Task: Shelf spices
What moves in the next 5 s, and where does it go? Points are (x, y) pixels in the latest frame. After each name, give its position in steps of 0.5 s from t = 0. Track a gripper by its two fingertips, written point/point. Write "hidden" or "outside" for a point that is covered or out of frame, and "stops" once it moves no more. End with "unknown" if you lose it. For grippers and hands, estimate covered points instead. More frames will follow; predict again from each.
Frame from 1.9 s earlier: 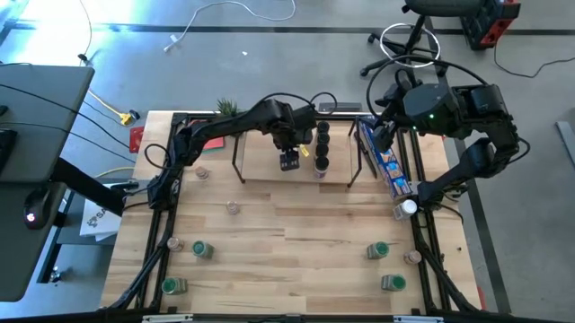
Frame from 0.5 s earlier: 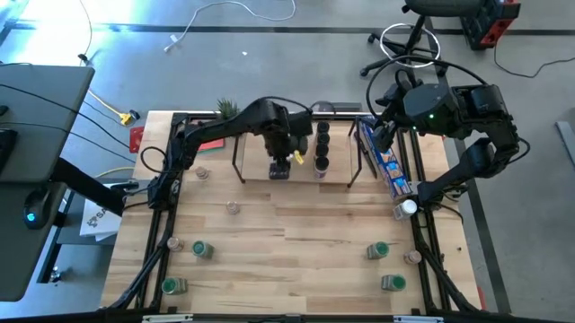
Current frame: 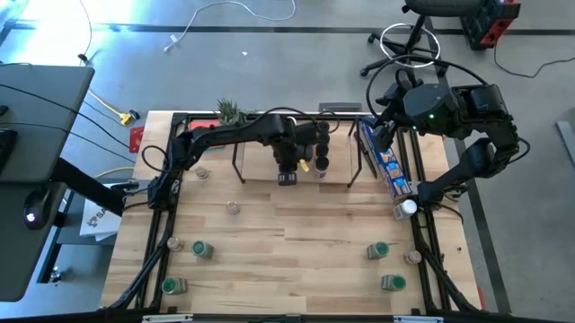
robot's left gripper: (291, 169)/(291, 170) (296, 162)/(296, 162) (285, 167)/(285, 167) (291, 162)/(291, 162) (277, 168)/(277, 168) (282, 162)/(282, 162) (267, 164)/(267, 164) (294, 148)/(294, 148) (292, 148)/(292, 148) stops

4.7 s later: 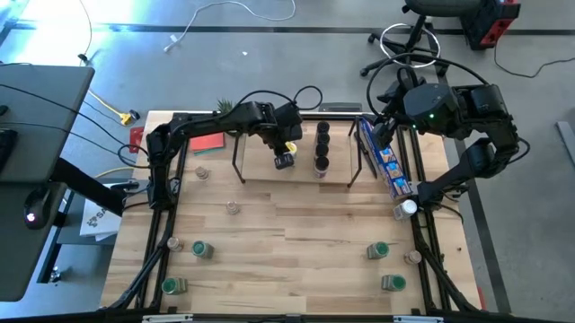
white-lidded spice jar: (405, 210) (405, 210) (405, 210) (406, 210) (407, 212) (409, 214) (411, 218) (413, 220) stops
robot's right gripper: (364, 115)/(377, 99) (363, 116)/(377, 100) (377, 216)/(379, 200) (401, 218)/(403, 202) (408, 216)/(411, 200) (407, 220)/(409, 204) (411, 223)/(411, 212) (411, 224)/(411, 213) (410, 224)/(410, 216) (411, 225)/(411, 218) (399, 235)/(400, 222)

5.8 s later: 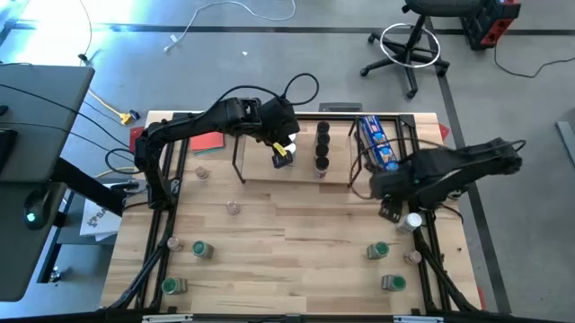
white-lidded spice jar: (409, 223) hidden hidden hidden hidden hidden (330, 204) stops
robot's left gripper: (291, 142)/(291, 142) (292, 142)/(292, 142) (292, 142)/(292, 142) (292, 142)/(292, 142) (290, 143)/(290, 143) (290, 145)/(290, 145) (273, 141)/(273, 142) (284, 163)/(284, 163) (328, 195)/(330, 205) (320, 196)/(325, 211) (324, 198)/(328, 213)
robot's right gripper: (386, 207)/(392, 194) (411, 227)/(416, 212) (415, 228)/(422, 214) (413, 227)/(418, 216) (400, 223)/(406, 214) (363, 213)/(367, 204) (335, 206)/(338, 193) (356, 202)/(357, 187) (388, 195)/(390, 184) stops

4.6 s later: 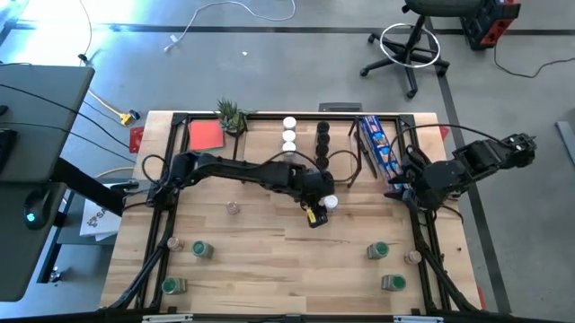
white-lidded spice jar: (329, 205) (332, 206) (336, 207) (339, 209) (342, 208) (342, 207) (342, 209) (341, 210) (341, 211) (329, 205) (309, 195)
robot's left gripper: (321, 197)/(325, 212) (326, 198)/(330, 213) (335, 200)/(338, 215) (347, 199)/(347, 215) (349, 199)/(346, 215) (353, 195)/(352, 212) (350, 196)/(349, 214) (350, 195)/(348, 215) (349, 196)/(347, 215) (348, 204)/(348, 216) (311, 184)/(310, 196)

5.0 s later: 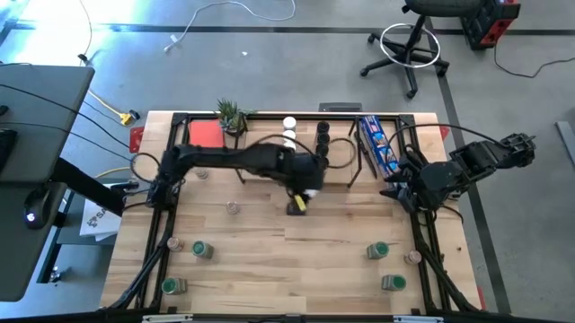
white-lidded spice jar: (309, 195) (292, 171) (292, 169) stops
robot's left gripper: (311, 184)/(310, 196) (295, 165)/(295, 176) (295, 160)/(295, 172) (291, 158)/(291, 171) (290, 158)/(290, 170) (290, 156)/(290, 171) (293, 149)/(293, 165) (271, 163)/(276, 178) (232, 209)/(240, 221) (221, 207)/(233, 220) (232, 200)/(243, 211)
robot's right gripper: (380, 193)/(384, 181) (379, 190)/(384, 180) (378, 187)/(384, 177) (378, 186)/(384, 177) (378, 186)/(384, 177) (378, 187)/(384, 176) (378, 187)/(384, 176) (378, 186)/(384, 175) (378, 181)/(383, 167) stops

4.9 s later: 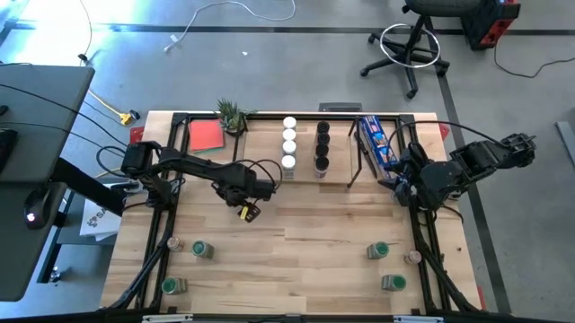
small clear pinkish spice jar: (233, 208) (239, 212) (245, 215) (261, 141) (258, 134) (262, 135) stops
robot's left gripper: (229, 199)/(241, 211) (235, 208)/(243, 215) (247, 212)/(253, 221) (259, 136)/(267, 142) (258, 127)/(263, 134) (261, 127)/(266, 136) (250, 127)/(257, 138) (224, 131)/(238, 140) (196, 160)/(207, 170) (195, 166)/(202, 178) (196, 168)/(204, 179)

